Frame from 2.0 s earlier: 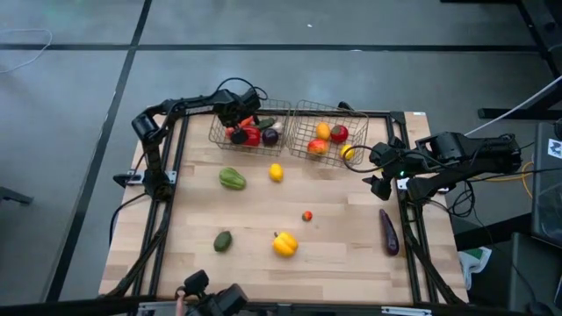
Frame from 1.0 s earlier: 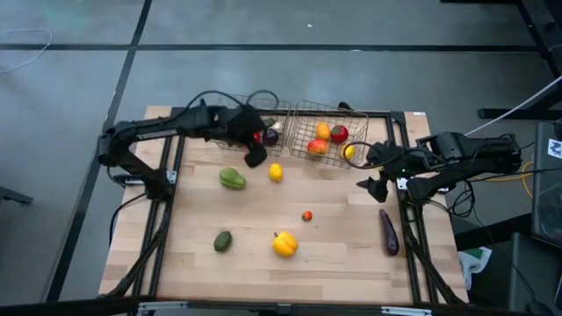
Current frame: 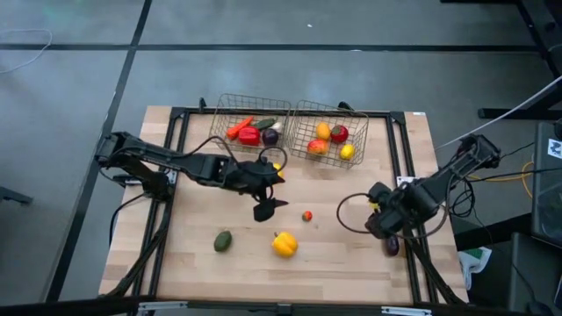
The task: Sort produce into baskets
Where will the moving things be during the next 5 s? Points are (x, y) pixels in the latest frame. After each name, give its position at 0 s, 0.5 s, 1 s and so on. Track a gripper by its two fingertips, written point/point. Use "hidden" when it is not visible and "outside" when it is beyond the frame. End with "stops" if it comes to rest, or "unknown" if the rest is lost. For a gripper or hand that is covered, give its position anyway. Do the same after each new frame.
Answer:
purple eggplant: (389, 233) (389, 233) (389, 233) (387, 233) (372, 237) (347, 235) (319, 208) (299, 162) (282, 130) (267, 130) (262, 140)
robot's left gripper: (286, 182)/(288, 203) (288, 182)/(290, 203) (288, 182)/(290, 203) (288, 182)/(290, 203) (288, 182)/(290, 203) (289, 182)/(290, 203) (287, 172)/(290, 193) (279, 154)/(282, 175) (273, 138)/(278, 158) (269, 135)/(275, 154) (269, 136)/(275, 155)
robot's right gripper: (374, 220)/(387, 205) (380, 235)/(393, 221) (382, 238)/(395, 225) (385, 239)/(394, 230) (370, 243)/(375, 237) (345, 238)/(349, 233) (313, 215)/(315, 209) (295, 163)/(297, 155) (279, 127)/(282, 119) (257, 130)/(260, 122) (258, 138)/(260, 131)

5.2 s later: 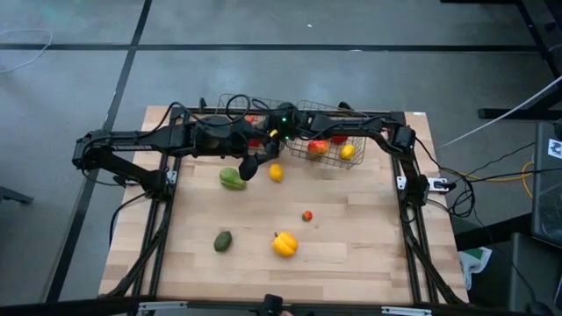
robot's left gripper: (269, 136)/(275, 155) (269, 136)/(275, 155) (269, 136)/(275, 155) (266, 139)/(272, 159) (252, 168)/(259, 185) (230, 201)/(241, 216) (225, 223)/(236, 238) (221, 234)/(234, 249) (220, 236)/(233, 251) (220, 235)/(232, 251) (224, 235)/(232, 247)
robot's right gripper: (258, 140)/(261, 133) (260, 142)/(262, 135) (259, 143)/(264, 131) (266, 136)/(268, 121) (284, 130)/(285, 115) (299, 129)/(300, 113) (315, 138)/(318, 122) (321, 158)/(321, 140) (344, 169)/(348, 151) (350, 192)/(356, 176) (331, 217)/(335, 201)

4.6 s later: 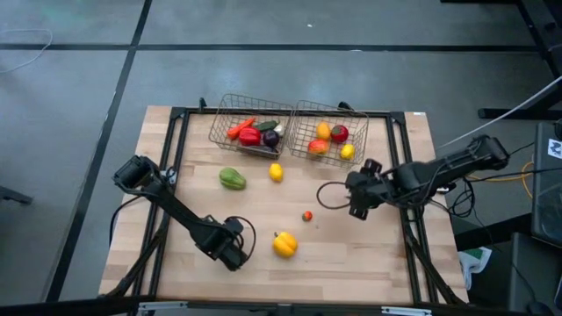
dark green avocado: hidden hidden hidden hidden (306, 124) (308, 133) hidden hidden hidden hidden (299, 141)
robot's left gripper: (220, 235)/(232, 251) (231, 235)/(237, 246) (267, 216)/(271, 228) (303, 162)/(307, 174) (305, 117)/(311, 128) (309, 131)/(314, 141) (308, 132)/(314, 144) (311, 126)/(318, 138) (312, 109)/(318, 124) (309, 118)/(315, 133) (306, 129)/(310, 144)
robot's right gripper: (347, 197)/(352, 181) (329, 218)/(332, 203) (328, 218)/(331, 203) (328, 218)/(331, 203) (328, 218)/(331, 202) (327, 217)/(330, 202) (327, 217)/(330, 202) (326, 217)/(330, 202) (316, 222)/(319, 206) (309, 224)/(312, 208) (306, 225)/(309, 210)

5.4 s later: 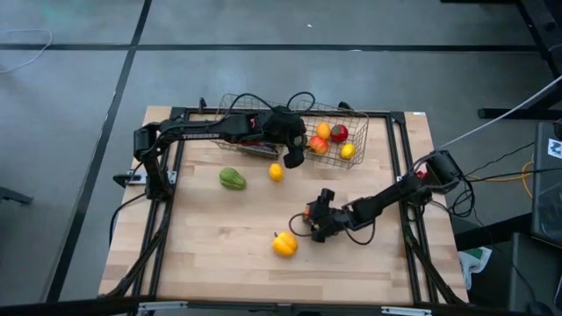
red strawberry: (307, 214) (307, 214) (307, 214) (305, 205) (303, 195) (300, 185) hidden hidden (336, 138) stops
robot's left gripper: (306, 132)/(310, 147) (306, 133)/(310, 148) (301, 137)/(305, 152) (298, 140)/(301, 155) (290, 137)/(293, 152) (273, 143)/(275, 159) (273, 144)/(275, 159) stops
robot's right gripper: (303, 219)/(307, 205) (303, 219)/(306, 204) (303, 217)/(306, 207) (297, 218)/(298, 210) (293, 207)/(294, 198) (298, 187)/(299, 179) (318, 150)/(321, 142) (332, 139)/(335, 132) (337, 141)/(339, 135) (337, 146)/(340, 140) (333, 146)/(335, 140)

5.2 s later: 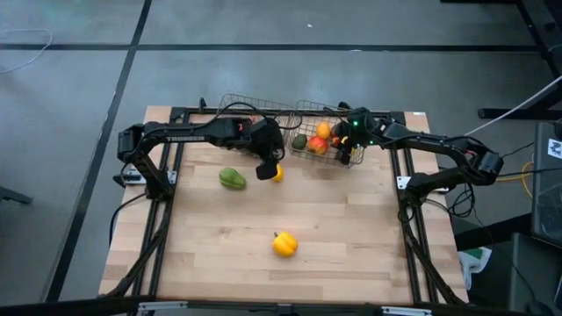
robot's left gripper: (276, 147)/(278, 162) (277, 147)/(280, 162) (278, 149)/(280, 164) (280, 161)/(283, 175) (280, 162)/(283, 177) (269, 166)/(281, 174) (269, 166)/(283, 169) (271, 172)/(285, 172) stops
robot's right gripper: (332, 144)/(334, 138) (332, 144)/(336, 136) (332, 144)/(336, 135) (332, 144)/(336, 135) (332, 143)/(336, 134) (327, 133)/(332, 124) (324, 125)/(329, 116) stops

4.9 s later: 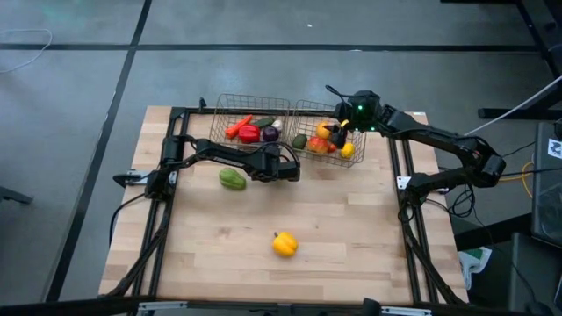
yellow lemon: hidden (293, 172) (317, 159) (322, 129) (316, 119) (317, 122) (319, 121) (316, 125) (309, 131) stops
robot's left gripper: (273, 168)/(284, 169) (280, 175)/(292, 177) (310, 165)/(320, 171) (312, 126)/(323, 130) (309, 123)/(319, 126) (310, 126)/(320, 129) (314, 123)/(324, 127) (313, 122)/(324, 129) (313, 121)/(324, 129) (319, 119)/(327, 130) (325, 106)/(332, 120)
robot's right gripper: (324, 126)/(329, 116) (340, 123)/(345, 113) (349, 133)/(353, 122) (350, 135)/(354, 125) (350, 135)/(354, 125) (350, 135)/(354, 125) (350, 135)/(354, 125) (350, 135)/(354, 125) (351, 137)/(355, 127) stops

